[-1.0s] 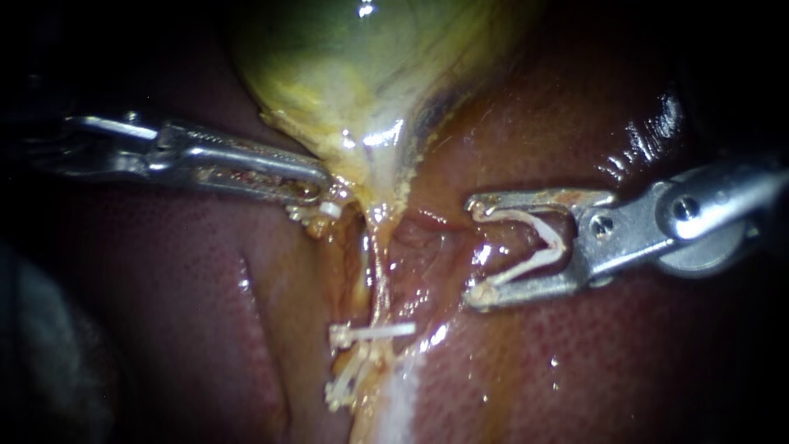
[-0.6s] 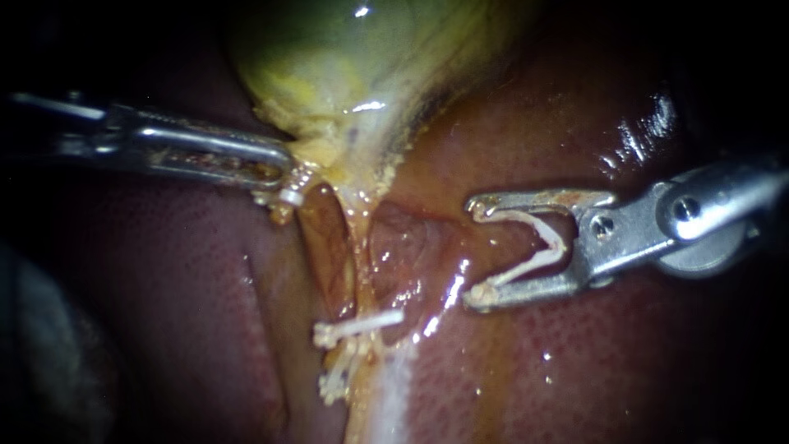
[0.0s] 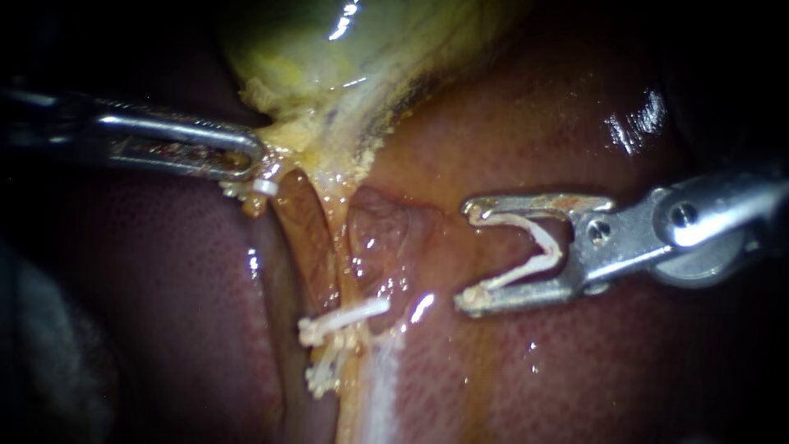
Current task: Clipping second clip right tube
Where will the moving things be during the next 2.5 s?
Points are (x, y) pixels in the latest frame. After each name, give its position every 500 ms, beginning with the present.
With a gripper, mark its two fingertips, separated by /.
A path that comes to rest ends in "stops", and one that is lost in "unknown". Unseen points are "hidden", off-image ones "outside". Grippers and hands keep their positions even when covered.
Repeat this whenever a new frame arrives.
white V-shaped surgical clip: (514, 255) (454, 281) (365, 289) (332, 300) (322, 314) (317, 329)
closed white surgical clip: (345, 319) (345, 321) (317, 316) (319, 323) (320, 327) (320, 330)
right gripper: (465, 210)/(457, 302) (411, 244)/(394, 326) (339, 254)/(304, 326) (299, 273)/(275, 335) (282, 290)/(264, 351) (270, 307)/(258, 370)

